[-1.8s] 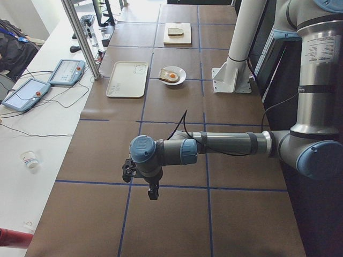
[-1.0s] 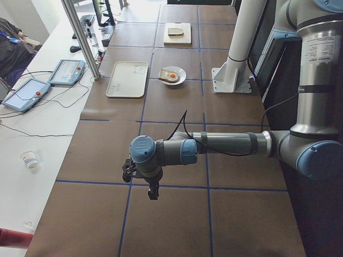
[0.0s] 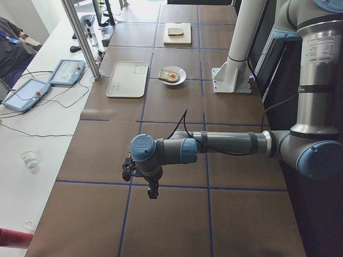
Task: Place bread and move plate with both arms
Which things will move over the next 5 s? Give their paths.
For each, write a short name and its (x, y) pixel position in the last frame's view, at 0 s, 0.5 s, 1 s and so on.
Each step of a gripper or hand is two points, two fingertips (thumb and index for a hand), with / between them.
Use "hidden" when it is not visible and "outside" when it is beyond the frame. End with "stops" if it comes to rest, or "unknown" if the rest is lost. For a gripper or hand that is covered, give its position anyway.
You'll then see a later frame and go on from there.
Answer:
plain bread slice: (176, 32) (176, 32) (176, 32) (176, 32) (176, 32) (176, 32) (176, 32) (176, 32) (175, 31) (170, 29) (166, 26)
person's hand: (32, 43)/(36, 44) (31, 38)/(34, 40) (30, 33)/(32, 35) (27, 21)/(28, 22) (19, 9)/(20, 7) (8, 4)/(7, 3) (3, 3)/(1, 2) (5, 8)/(2, 6) (7, 11)/(3, 8) stops
robot's right gripper: (174, 6)/(174, 2) (173, 14)/(173, 10) (175, 25)/(175, 21) (176, 30)/(176, 26) (177, 32)/(177, 29) (177, 33)/(177, 30) (176, 33)/(176, 31) (176, 32)/(176, 32) (177, 32)/(177, 32) (175, 27)/(175, 27) (170, 21)/(170, 21)

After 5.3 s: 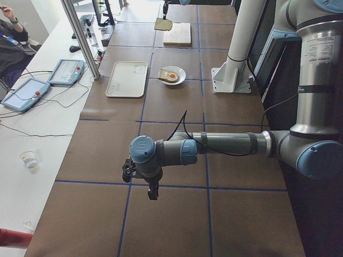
plain bread slice: (163, 25) (167, 43) (171, 62) (172, 69) (172, 73) stops
robot's left gripper: (157, 196)/(159, 176) (157, 196)/(159, 176) (157, 196)/(159, 176) (157, 196)/(159, 176) (157, 196)/(159, 176) (157, 195)/(159, 175) (149, 184)/(152, 165) (142, 155)/(144, 137) (147, 125)/(147, 109) (153, 103)/(151, 89) (164, 89)/(162, 77)
robot's right gripper: (165, 23)/(165, 23) (163, 39)/(163, 39) (174, 60)/(174, 60) (175, 68)/(175, 68) (175, 70)/(175, 70) (174, 70)/(174, 69) (167, 62)/(169, 60) (162, 47)/(163, 42) (160, 34)/(160, 28) (160, 24)/(160, 19) (161, 18)/(160, 13)

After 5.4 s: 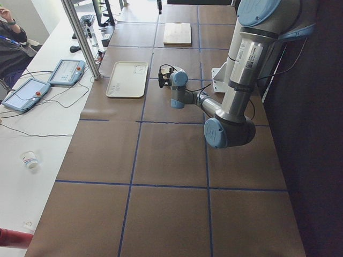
plain bread slice: (171, 73) (171, 73) (171, 73) (171, 73) (170, 73) (170, 72) (163, 66) (155, 58) (142, 64) (129, 71) hidden
white round plate: (173, 76) (173, 76) (173, 76) (172, 75) (172, 75) (172, 75) (166, 68) (158, 60) (146, 67) (133, 73) hidden
toast with fried egg: hidden hidden hidden (169, 76) (168, 76) (168, 76) (162, 70) (154, 63) (141, 69) (129, 76) hidden
robot's left gripper: (171, 84)/(170, 75) (171, 86)/(171, 80) (172, 86)/(171, 82) (174, 86)/(174, 81) (176, 85)/(176, 81) (176, 83)/(176, 81) (173, 73)/(173, 73) (163, 67)/(163, 66) (143, 73)/(142, 73) (135, 79)/(135, 79) (135, 85)/(132, 80)
robot's right gripper: (161, 17)/(160, 12) (161, 17)/(160, 12) (161, 17)/(160, 12) (162, 17)/(160, 12) (162, 17)/(160, 12) (162, 17)/(160, 12) (162, 15)/(161, 11) (163, 13)/(162, 8) (165, 10)/(163, 6) stops

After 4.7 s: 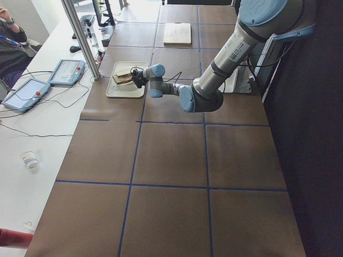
robot's left gripper: (135, 81)/(134, 80) (135, 89)/(129, 80) (126, 99)/(121, 86) (111, 131)/(111, 115) (114, 168)/(120, 151) (138, 195)/(144, 175) (156, 198)/(160, 178) (154, 193)/(158, 174) stops
robot's right gripper: (164, 8)/(163, 3) (165, 8)/(164, 3) (166, 8)/(165, 3) (168, 9)/(167, 4) (171, 8)/(170, 4) (175, 8)/(175, 4) (177, 7)/(177, 4) (177, 7)/(177, 4) (177, 7)/(178, 4) (178, 6)/(178, 2) (177, 5)/(178, 1)

